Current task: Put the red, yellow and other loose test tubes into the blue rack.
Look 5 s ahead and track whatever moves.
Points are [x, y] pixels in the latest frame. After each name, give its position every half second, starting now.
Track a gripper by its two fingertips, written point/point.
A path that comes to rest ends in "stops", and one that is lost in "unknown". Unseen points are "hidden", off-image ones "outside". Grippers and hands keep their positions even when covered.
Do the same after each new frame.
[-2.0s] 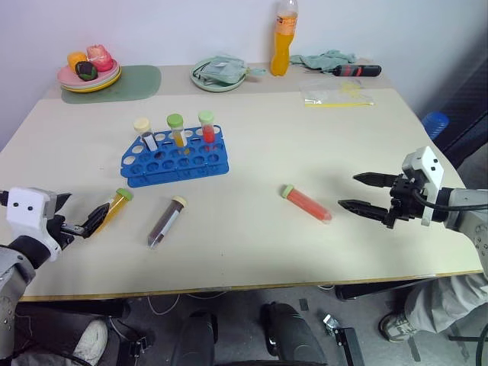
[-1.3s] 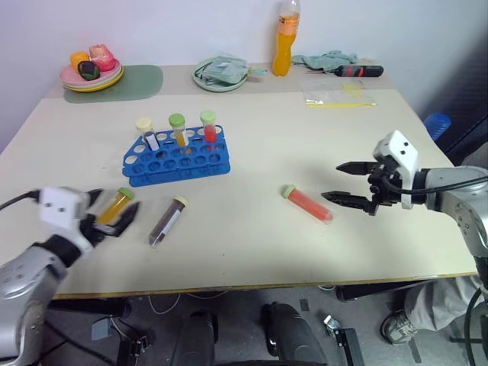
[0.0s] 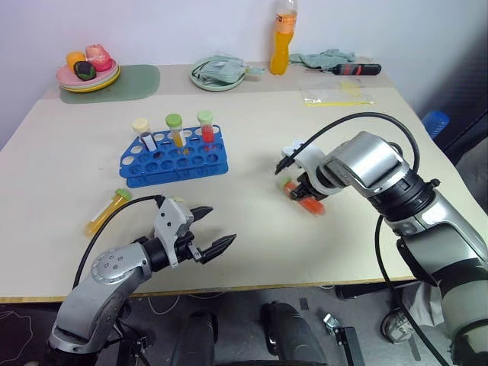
red test tube with green cap: [303, 197] [216, 123] [206, 130] [204, 132] [202, 135] [203, 138] [205, 143] [208, 148] [211, 148] [212, 148] [219, 147]
yellow test tube with green cap: [108, 213] [104, 215] [102, 216] [102, 216] [102, 216] [102, 216] [102, 216] [102, 216] [95, 205] [78, 188] [80, 143]
left gripper: [213, 207]/[236, 234] [178, 195]/[206, 214] [153, 186]/[184, 202] [154, 186]/[184, 202] [154, 187]/[184, 203] [146, 190]/[171, 204] [134, 196]/[150, 205] [121, 202]/[128, 206] [98, 189]/[103, 193] [85, 178]/[90, 182] [79, 134]/[93, 139]
right gripper: [298, 189]/[291, 197] [221, 115]/[206, 120] [212, 121]/[197, 124] [209, 123]/[194, 128] [207, 126]/[192, 131] [209, 129]/[194, 143] [215, 133]/[201, 160] [220, 136]/[207, 178] [223, 151]/[210, 194] [229, 162]/[215, 202] [240, 171]/[226, 206]

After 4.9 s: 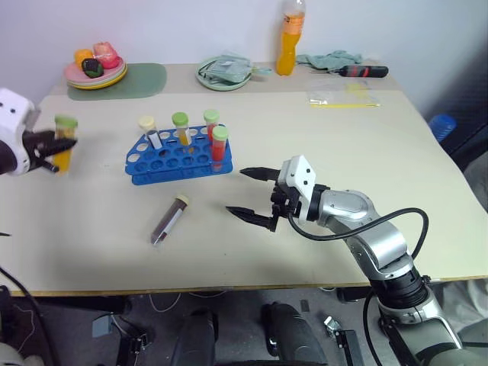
yellow test tube with green cap: [63, 144] [145, 139] [180, 139] [183, 141] [187, 143] [187, 146] [185, 149] [183, 153] [181, 153] [187, 153] [187, 153]
dark brown test tube with cream cap: [170, 220] [172, 220] [172, 220] [172, 220] [172, 220] [172, 220] [170, 221] [168, 221] [168, 221] [123, 162] [140, 139]
left gripper: [64, 133]/[78, 140] [139, 134]/[155, 134] [171, 136]/[188, 134] [175, 136]/[191, 135] [179, 137]/[195, 135] [177, 153]/[191, 152] [172, 187]/[182, 189] [166, 221]/[172, 226] [165, 216]/[177, 221] [120, 150]/[136, 154] [132, 135]/[149, 133]
right gripper: [239, 171]/[225, 207] [244, 172]/[229, 206] [246, 173]/[231, 205] [247, 174]/[232, 206] [247, 176]/[232, 208] [247, 176]/[232, 209] [246, 176]/[232, 209] [244, 176]/[231, 210] [246, 189]/[236, 228] [244, 189]/[235, 228] [233, 184]/[223, 223]

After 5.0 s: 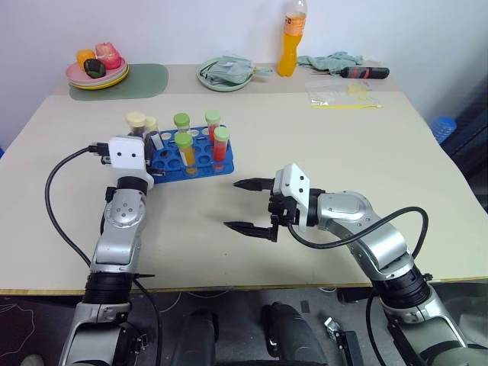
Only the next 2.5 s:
dark brown test tube with cream cap: [140, 139] [152, 140] [155, 153] [158, 156] [151, 158] [148, 159]
left gripper: [132, 135]/[149, 133] [143, 135]/[158, 133] [142, 147]/[170, 145] [109, 173]/[147, 182] [108, 187]/[144, 200] [111, 190]/[146, 204]
right gripper: [233, 184]/[223, 223] [235, 184]/[224, 222] [236, 185]/[224, 222] [283, 170]/[269, 202] [321, 173]/[303, 199] [332, 175]/[314, 198]

